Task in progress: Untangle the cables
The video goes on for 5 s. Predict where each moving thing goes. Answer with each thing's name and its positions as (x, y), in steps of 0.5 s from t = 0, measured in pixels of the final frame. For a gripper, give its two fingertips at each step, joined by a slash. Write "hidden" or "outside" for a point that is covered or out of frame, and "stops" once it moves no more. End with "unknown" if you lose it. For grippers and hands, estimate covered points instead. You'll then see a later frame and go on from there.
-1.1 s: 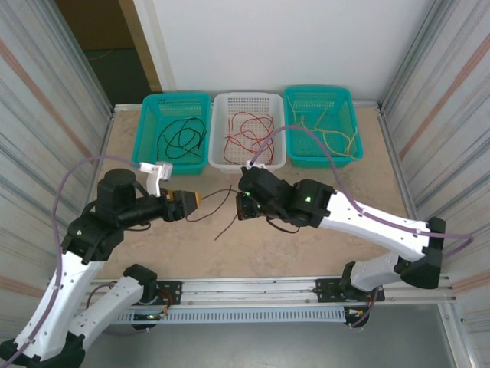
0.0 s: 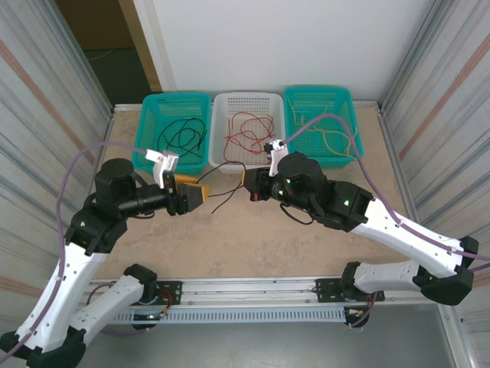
black cable: (225, 183) (222, 185) (211, 195) (207, 196) (198, 166) (189, 135) (173, 107) (171, 94) (182, 121) (187, 143) (187, 143)
robot's left gripper: (199, 182)/(210, 190) (204, 184)/(205, 184) (196, 175)/(197, 175) (195, 179)/(196, 179) (192, 163)/(193, 163) (175, 129)/(176, 129) (149, 99)/(150, 99) (151, 88)/(152, 87) (155, 91)/(166, 84) (146, 109)/(172, 100) (135, 185)/(163, 183)
robot's right gripper: (244, 173)/(245, 173) (241, 171)/(241, 171) (229, 200)/(229, 200) (225, 209)/(237, 196) (290, 173)/(312, 170) (293, 180)/(314, 179) (291, 180)/(312, 179) (295, 181)/(315, 181) (292, 184)/(313, 183) (300, 171)/(333, 170) (352, 184)/(381, 196)

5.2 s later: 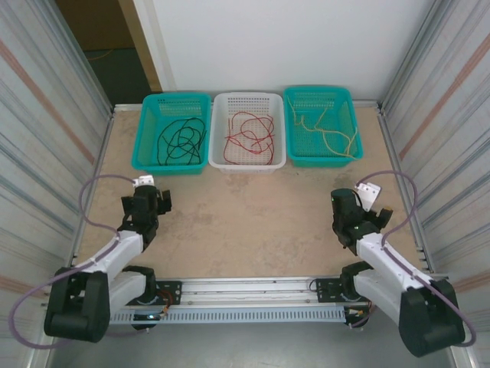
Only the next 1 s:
robot's left gripper: (133, 196)/(161, 192) (143, 181)/(169, 179) (147, 172)/(173, 172)
robot's right gripper: (358, 195)/(384, 207) (338, 175)/(364, 181) (329, 166)/(354, 168)

